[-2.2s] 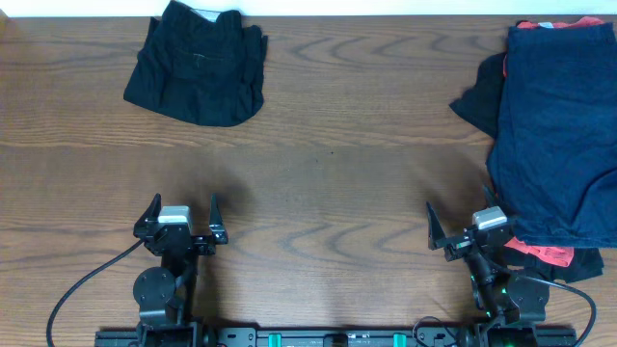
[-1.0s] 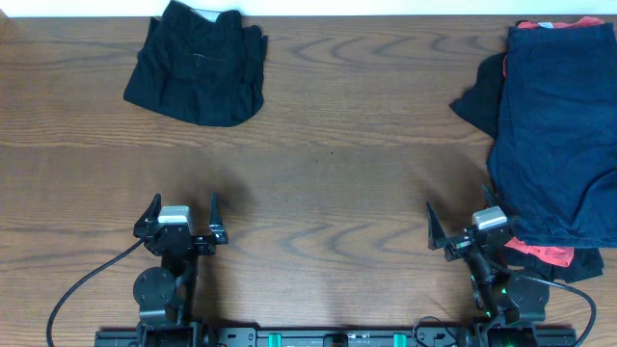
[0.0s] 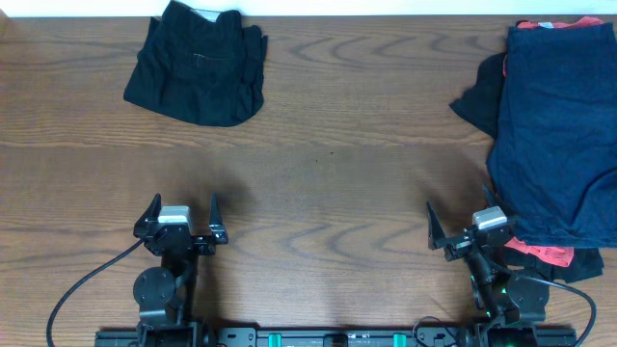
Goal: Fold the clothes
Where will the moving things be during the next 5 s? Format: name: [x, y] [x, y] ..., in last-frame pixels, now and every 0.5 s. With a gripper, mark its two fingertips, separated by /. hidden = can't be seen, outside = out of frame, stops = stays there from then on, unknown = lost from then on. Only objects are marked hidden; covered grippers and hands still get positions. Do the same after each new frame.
robot's left gripper: [161, 199]/[216, 201] [161, 199]/[216, 201] [161, 199]/[216, 201] [161, 199]/[216, 201] [161, 199]/[216, 201] [164, 198]/[216, 197] [175, 110]/[229, 117] [243, 56]/[286, 62] [258, 94]/[296, 94] [259, 95]/[295, 95] [263, 92]/[299, 94]
robot's right gripper: [429, 203]/[480, 186] [429, 203]/[480, 186] [429, 202]/[481, 186] [430, 202]/[481, 186] [431, 200]/[484, 184] [431, 196]/[483, 180] [436, 129]/[491, 107] [451, 59]/[498, 44] [488, 49]/[533, 42] [504, 71]/[539, 68] [518, 80]/[536, 80]

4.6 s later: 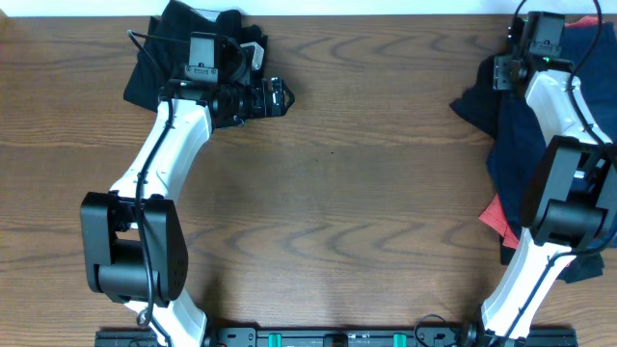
navy blue shorts: [559, 137] [559, 137] [555, 135] [507, 140] [418, 157] [378, 168] stops
robot's left gripper: [260, 95]/[295, 95] [264, 91]/[299, 92] [267, 87]/[296, 89] [248, 83]/[275, 82] [224, 84]/[253, 82] [224, 87]/[253, 86] [257, 102]/[285, 103] [279, 137]/[295, 138] [273, 135]/[289, 136] [271, 115]/[286, 116] [250, 161]/[263, 161]
robot's right gripper: [508, 71]/[543, 70] [524, 80]/[530, 80] [531, 68]/[531, 68] [424, 72]/[424, 72] [301, 89]/[301, 88] [311, 85]/[342, 71] [421, 74]/[460, 65] [424, 82]/[462, 75] [424, 83]/[461, 76] [424, 88]/[461, 81] [424, 105]/[462, 100]

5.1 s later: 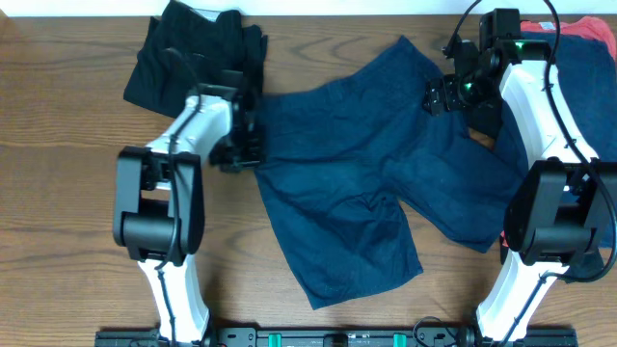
navy blue shorts: [375, 170] [374, 170] [374, 170] [384, 141] [388, 130] [388, 130] [388, 130] [392, 130] [400, 133] stops
black shirt: [540, 159] [540, 159] [540, 159] [540, 159] [540, 159] [540, 159] [540, 159] [546, 156] [553, 154] stops
robot's left gripper: [238, 171]/[249, 170] [216, 151]/[233, 147] [202, 105]/[225, 99] [202, 100]/[225, 95] [204, 99]/[226, 93] [203, 97]/[226, 92] [203, 97]/[226, 91] [204, 95]/[226, 89] [206, 95]/[228, 89] [238, 89]/[263, 88] [266, 111]/[286, 110]
robot's right gripper: [424, 105]/[462, 101] [431, 118]/[454, 119] [437, 147]/[437, 147] [449, 93]/[449, 93] [421, 60]/[453, 64] [486, 73]/[532, 86] [521, 139]/[558, 162] [543, 129]/[576, 157] [558, 123]/[588, 153] [535, 74]/[575, 95] [491, 61]/[535, 75]

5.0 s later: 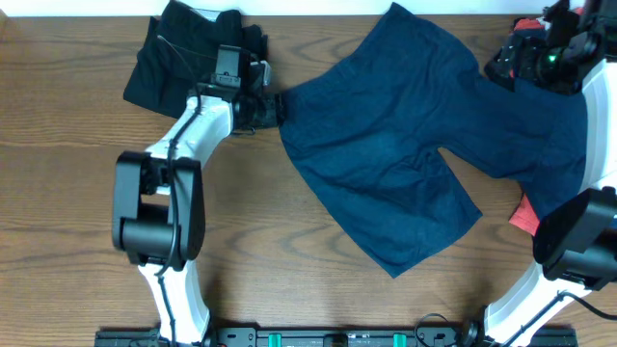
navy blue shorts: [401, 133] [390, 143] [378, 152] [338, 171] [329, 175] [336, 170] [362, 154] [373, 145] stops
robot's left gripper: [266, 111]/[286, 110] [280, 114]/[292, 112] [264, 140]/[265, 140] [222, 159]/[239, 152] [217, 138]/[236, 130] [213, 112]/[236, 103] [213, 110]/[237, 101] [205, 110]/[228, 102] [204, 122]/[234, 121] [221, 152]/[249, 155] [235, 162]/[260, 166]
robot's right gripper: [491, 61]/[535, 75] [483, 64]/[527, 77] [478, 69]/[522, 81] [428, 86]/[472, 92] [384, 131]/[425, 132] [387, 147]/[426, 149] [409, 96]/[444, 104] [413, 75]/[454, 77] [440, 77]/[497, 78] [425, 141]/[475, 144] [424, 198]/[468, 206]

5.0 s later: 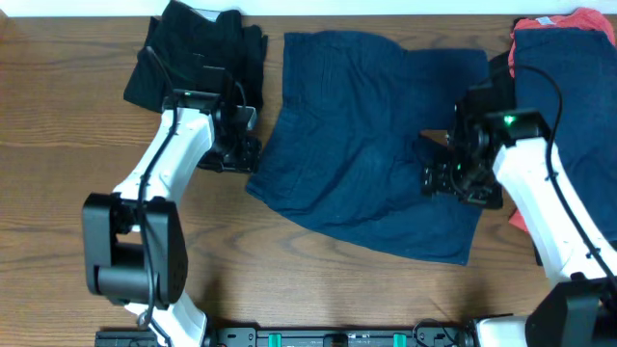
navy blue shorts: [374, 144] [374, 144] [372, 141] [370, 138] [369, 137] [369, 137] [361, 133] [362, 131] [376, 154] [370, 176] [347, 174]
robot's left gripper: [235, 162]/[260, 166] [244, 186]/[266, 190] [268, 191]/[269, 191] [256, 166]/[257, 166] [255, 158]/[256, 158] [255, 158]/[256, 158] [248, 163]/[249, 163] [253, 170]/[254, 170] [274, 196]/[276, 196] [253, 163]/[254, 163] [266, 134]/[267, 134]
robot's right gripper: [424, 198]/[468, 206] [423, 217]/[468, 226] [425, 235]/[470, 244] [426, 250]/[466, 262] [424, 265]/[455, 278] [423, 264]/[430, 267] [440, 234]/[440, 234] [503, 162]/[503, 162] [552, 184]/[552, 184] [555, 130]/[555, 130] [519, 119]/[521, 119]

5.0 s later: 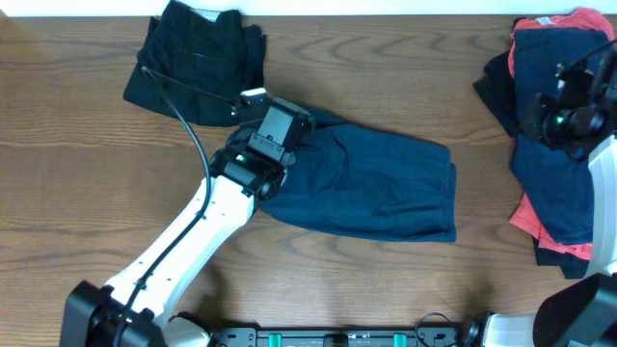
navy blue shorts: [347, 174] [347, 174] [347, 174] [347, 174] [347, 174] [340, 174] [334, 174] [334, 174] [334, 174] [334, 173] [333, 167]
robot's left gripper: [266, 134]/[267, 134] [268, 131]/[269, 131] [271, 131]/[272, 131] [274, 133]/[276, 132] [275, 133]/[276, 133] [259, 118]/[260, 118] [247, 110]/[248, 110] [247, 110]/[248, 110] [253, 115]/[254, 115] [262, 109]/[276, 106] [219, 120]/[264, 110]
robot's right gripper: [519, 119]/[521, 119] [457, 145]/[474, 148] [441, 154]/[461, 159] [435, 161]/[451, 166] [443, 150]/[443, 150] [463, 123]/[463, 123] [490, 136]/[490, 136] [428, 172]/[433, 173] [407, 190]/[410, 191] [407, 190]/[411, 191] [418, 185]/[423, 186]

